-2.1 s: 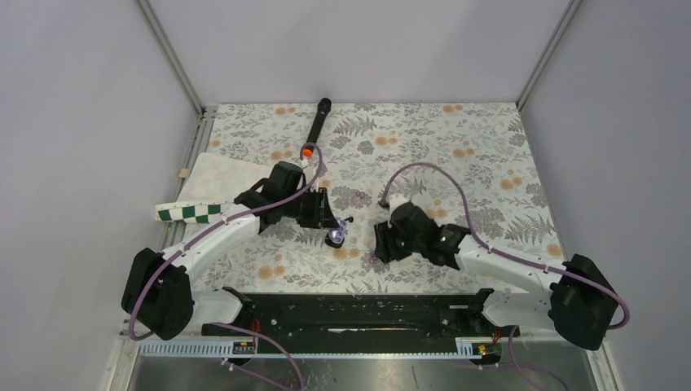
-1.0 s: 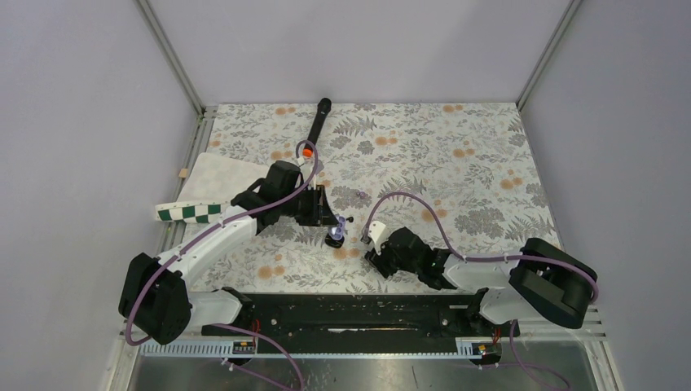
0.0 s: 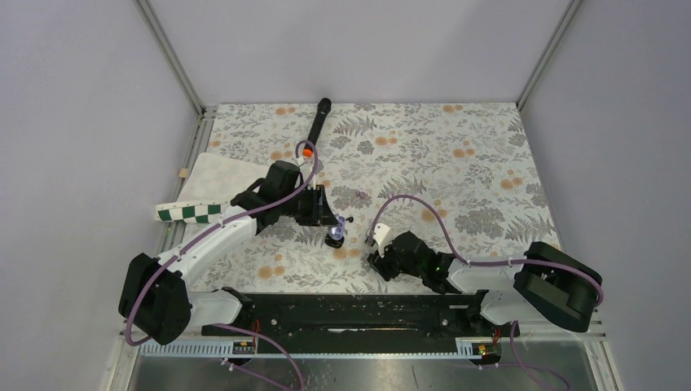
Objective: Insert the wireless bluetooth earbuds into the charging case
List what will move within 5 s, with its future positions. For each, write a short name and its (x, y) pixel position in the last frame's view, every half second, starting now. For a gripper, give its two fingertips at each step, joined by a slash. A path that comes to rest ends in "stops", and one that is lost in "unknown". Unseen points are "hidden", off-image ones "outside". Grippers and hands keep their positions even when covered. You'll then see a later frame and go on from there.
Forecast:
purple charging case: (338, 229) (338, 228) (337, 227) (333, 222) (324, 214) stops
robot's left gripper: (331, 222)/(337, 222) (332, 221)/(337, 222) (333, 221)/(339, 222) (320, 212)/(326, 211) stops
robot's right gripper: (371, 265)/(379, 253) (372, 261)/(376, 255) (367, 245)/(370, 240) (353, 253)/(361, 244) (354, 264)/(361, 249) (346, 258)/(352, 245) (347, 253)/(349, 248) (348, 253)/(351, 248) (348, 253)/(351, 248) (347, 254)/(350, 248) (350, 262)/(353, 253)

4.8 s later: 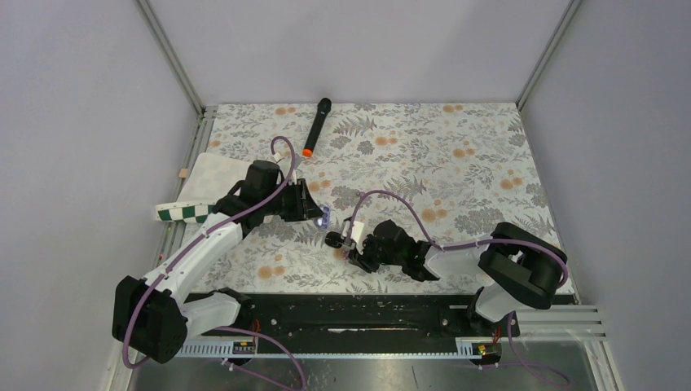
purple charging case: (323, 217) (323, 217) (323, 217) (322, 218) (322, 218) (322, 218) (323, 219) (329, 226) (333, 227) stops
purple earbud: (347, 255) hidden hidden hidden hidden hidden (349, 244) (346, 230) (344, 227) (342, 224) (341, 222)
robot's left gripper: (316, 214)/(322, 213) (316, 214)/(322, 213) (316, 214)/(322, 213) (315, 215)/(321, 214) (315, 215)/(321, 214) (315, 215)/(321, 214) (316, 215)/(321, 215) (322, 222)/(327, 222) (328, 221)/(334, 221) stops
robot's right gripper: (350, 261)/(352, 253) (349, 260)/(353, 250) (339, 254)/(344, 245) (343, 259)/(348, 248) (343, 251)/(346, 245) (343, 249)/(345, 245) (347, 243)/(350, 239) (350, 233)/(352, 229) (345, 229)/(347, 226) (344, 226)/(346, 222) (341, 222)/(343, 219)

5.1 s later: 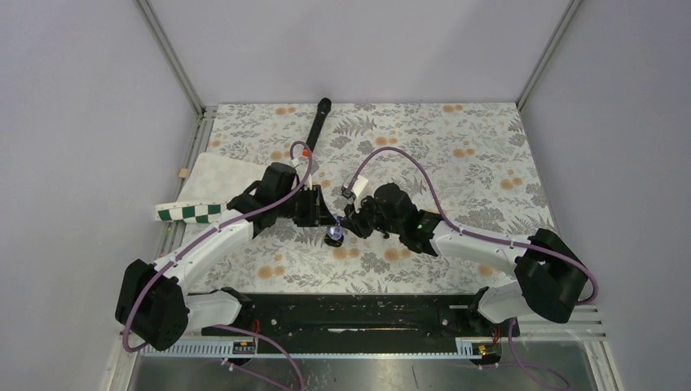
purple charging case: (336, 229) (336, 229) (336, 230) (337, 231) (337, 233) (340, 234) (338, 224) (329, 215) stops
robot's left gripper: (330, 223)/(335, 222) (330, 223)/(336, 223) (331, 223)/(336, 223) (332, 225)/(338, 225) (334, 227)/(339, 227) (335, 229)/(340, 229) (332, 219)/(337, 218) (322, 206)/(327, 205) (321, 213)/(326, 211) stops
robot's right gripper: (342, 222)/(344, 219) (341, 222)/(344, 219) (341, 223)/(343, 219) (341, 225)/(343, 221) (341, 229)/(345, 221) (343, 230)/(351, 217) (358, 217)/(375, 200) (350, 189)/(365, 187) (354, 191)/(363, 192) stops

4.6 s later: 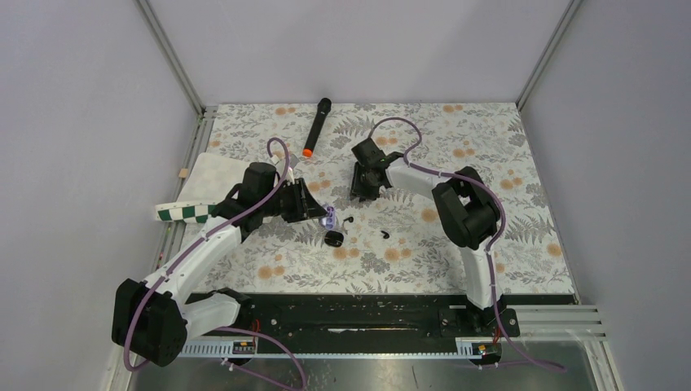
purple earbud: hidden hidden hidden hidden (360, 188) (359, 188) hidden hidden hidden (363, 164) (363, 164)
robot's right gripper: (353, 198)/(361, 200) (355, 194)/(366, 195) (361, 195)/(371, 188) (356, 192)/(365, 183) (352, 189)/(364, 180) (345, 172)/(355, 167) (356, 191)/(364, 188) (363, 204)/(371, 201) (360, 174)/(372, 170) (356, 160)/(369, 156) (357, 161)/(370, 157)

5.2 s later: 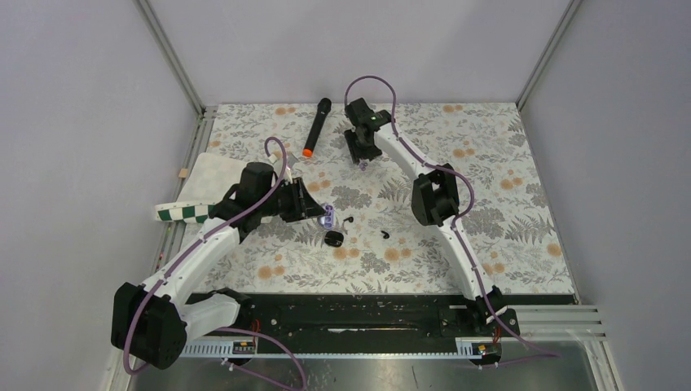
purple earbud: (363, 164) (363, 164) (363, 165) (361, 167) hidden hidden (394, 211) (394, 211) (394, 211) (395, 212) (398, 222)
robot's right gripper: (358, 163)/(370, 160) (359, 163)/(369, 160) (358, 167)/(368, 165) (359, 168)/(366, 166) (366, 179)/(370, 178) (386, 207)/(390, 205) (401, 213)/(413, 209) (395, 202)/(403, 202) (387, 199)/(413, 205) (396, 205)/(415, 209) (398, 217)/(413, 220)

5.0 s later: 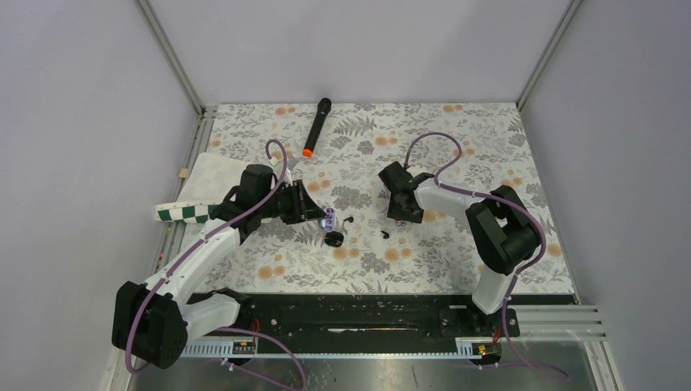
purple charging case: (328, 219) (328, 219) (328, 219) (328, 219) (344, 220) (352, 220) (349, 222) (347, 225) stops
purple earbud: (398, 223) hidden hidden hidden (391, 242) hidden hidden hidden hidden hidden hidden
robot's left gripper: (320, 216)/(325, 214) (320, 216)/(325, 214) (320, 216)/(325, 214) (320, 216)/(325, 214) (345, 217)/(350, 216) (346, 217)/(351, 215) (343, 218)/(348, 217) (340, 220)/(345, 219) stops
robot's right gripper: (398, 217)/(412, 220) (400, 224)/(411, 227) (403, 225)/(409, 226) (405, 228)/(410, 228) (405, 223)/(409, 223) (398, 236)/(406, 235) (384, 245)/(390, 244) (382, 242)/(389, 240) (384, 240)/(387, 239) (381, 236)/(388, 235) (377, 232)/(385, 230)

